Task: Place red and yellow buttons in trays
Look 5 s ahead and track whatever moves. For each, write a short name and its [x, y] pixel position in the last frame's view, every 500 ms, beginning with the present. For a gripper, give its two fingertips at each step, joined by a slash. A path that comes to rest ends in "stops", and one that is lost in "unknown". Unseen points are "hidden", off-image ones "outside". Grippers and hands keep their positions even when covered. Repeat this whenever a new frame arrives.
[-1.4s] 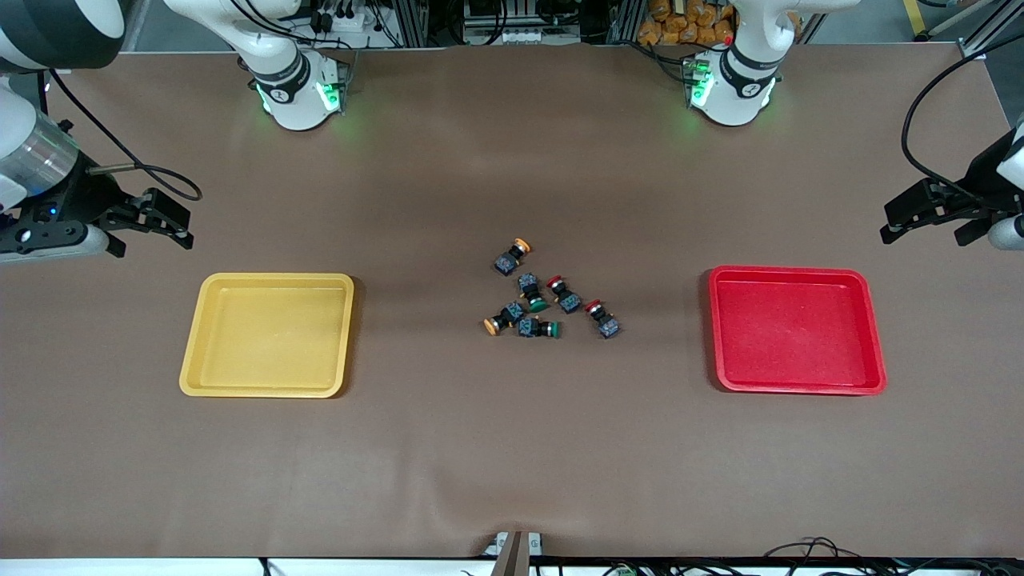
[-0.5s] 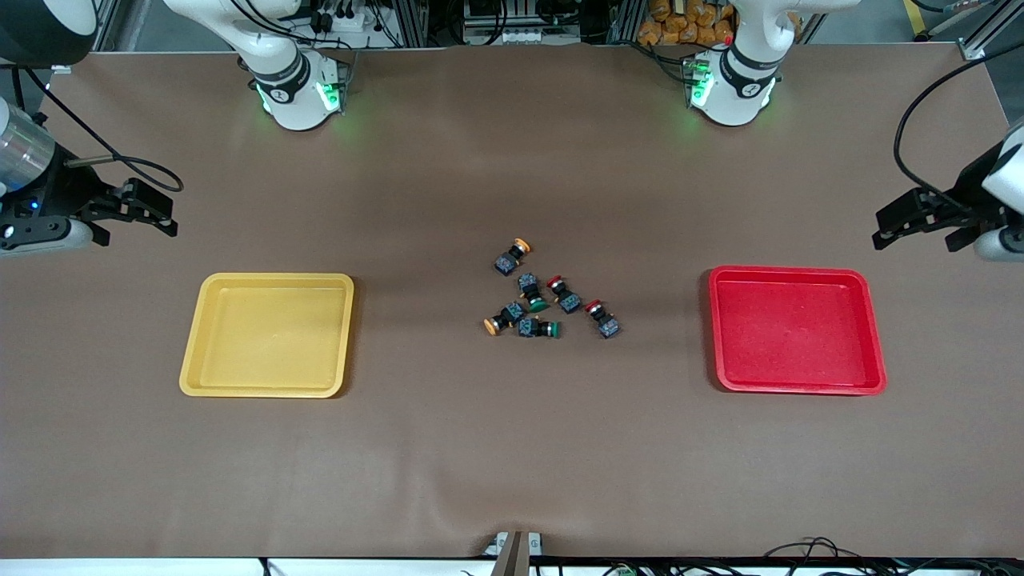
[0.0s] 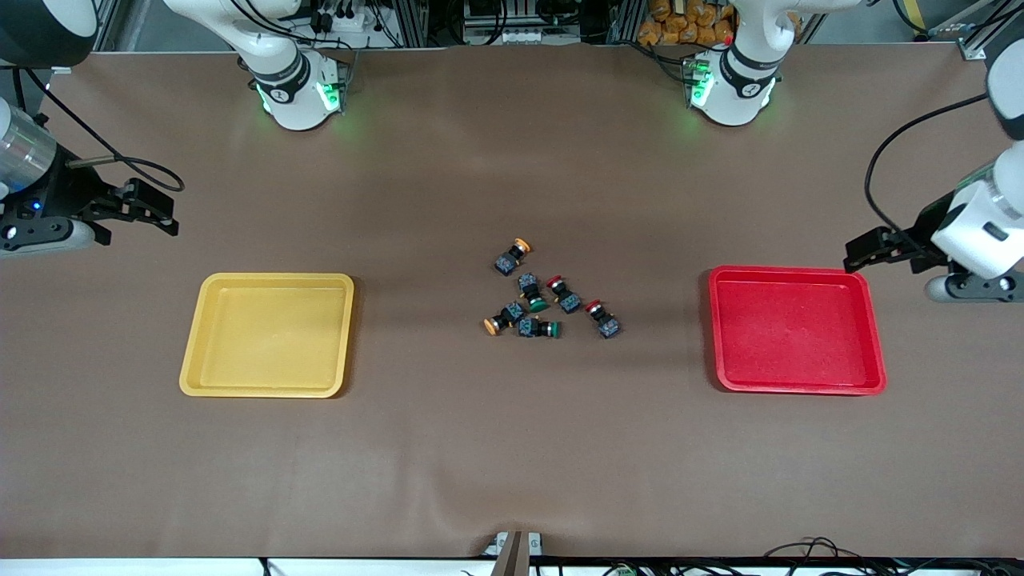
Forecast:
red push button: [602, 318] [602, 318] [602, 318] [602, 318] [602, 318] [602, 318] [602, 318] hidden [651, 328] [729, 333] [801, 334]
robot's left gripper: [847, 270]/[908, 269] [810, 287]/[866, 282] [719, 311]/[768, 295] [655, 323]/[698, 304] [612, 328]/[648, 307] [598, 336]/[632, 314] [598, 336]/[629, 316] [607, 334]/[621, 324] [640, 347]/[656, 338] [717, 350]/[736, 345] [798, 351]/[818, 350]
robot's right gripper: [114, 240]/[176, 231] [115, 240]/[176, 231] [116, 239]/[177, 230] [127, 246]/[187, 237] [169, 268]/[224, 259] [217, 272]/[270, 271] [281, 270]/[331, 281] [384, 275]/[424, 299] [450, 276]/[479, 308] [472, 286]/[496, 319] [482, 300]/[503, 333]

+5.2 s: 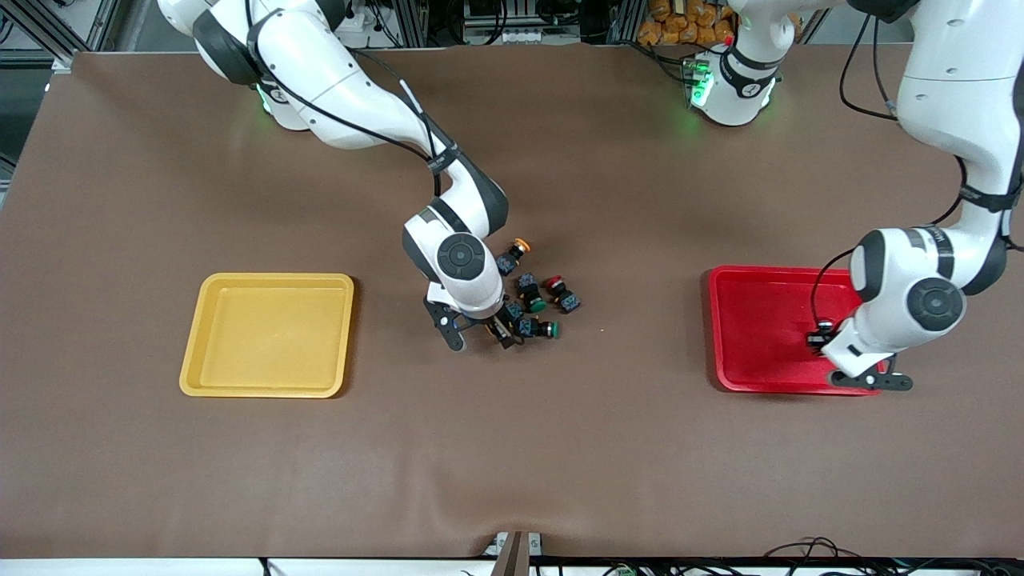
yellow push button: [502, 318] [475, 316] [448, 314] [420, 312] [360, 316] [318, 309] [313, 310] [320, 317] stops
robot's left gripper: [818, 348]/[839, 349] [828, 344]/[849, 348] [815, 349]/[856, 357] [742, 341]/[787, 340] [659, 329]/[698, 312] [579, 311]/[614, 289] [553, 308]/[586, 287] [553, 307]/[586, 286] [557, 304]/[581, 290] [562, 305]/[578, 295] [608, 324]/[625, 315]
robot's right gripper: [484, 306]/[505, 339] [489, 319]/[498, 332] [456, 309]/[466, 321] [404, 317]/[415, 330] [346, 324]/[357, 336] [304, 316]/[315, 327] [300, 316]/[311, 325] [296, 311]/[316, 328] [281, 301]/[315, 326] [315, 283]/[349, 311] [395, 261]/[427, 290]

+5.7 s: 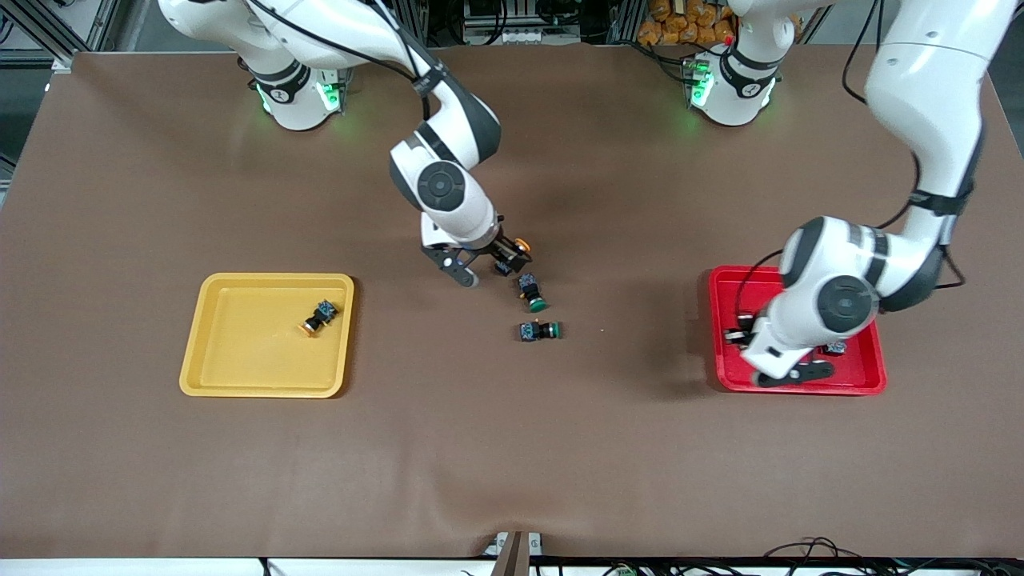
red push button: [749, 328] [778, 330] stops
yellow push button: [512, 256] [512, 256] [512, 256] [488, 263] [450, 273] [367, 311] [282, 330] [254, 335] [263, 337] stops
robot's left gripper: [736, 338]/[757, 334] [771, 335]/[792, 334] [764, 334]/[784, 333] [772, 345]/[817, 341] [817, 326]/[874, 321] [845, 294]/[910, 294] [886, 287]/[958, 287] [889, 287]/[961, 287] [870, 279]/[936, 280] [877, 261]/[945, 262] [879, 256]/[947, 257]
robot's right gripper: [481, 239]/[512, 264] [496, 239]/[526, 263] [505, 245]/[525, 262] [510, 250]/[522, 260] [455, 260]/[470, 271] [361, 304]/[378, 311] [275, 322]/[293, 323] [247, 330]/[265, 329] [250, 330]/[278, 329] [240, 329]/[281, 327] [199, 318]/[242, 316]

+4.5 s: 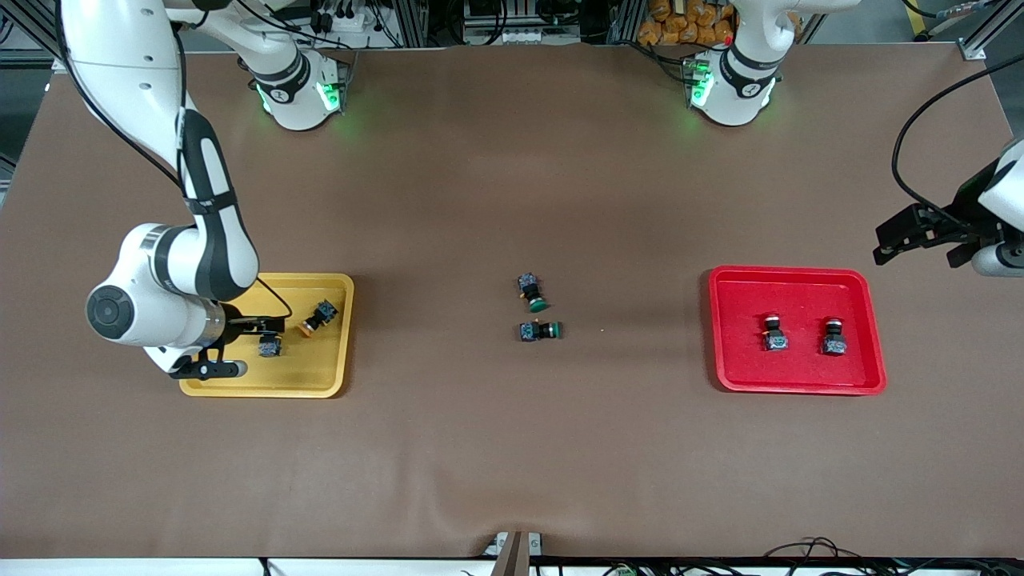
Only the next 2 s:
robot's right gripper: [241, 329]/[281, 327] [203, 320]/[246, 317] [135, 303]/[183, 296] [95, 289]/[145, 281] [59, 239]/[118, 233]

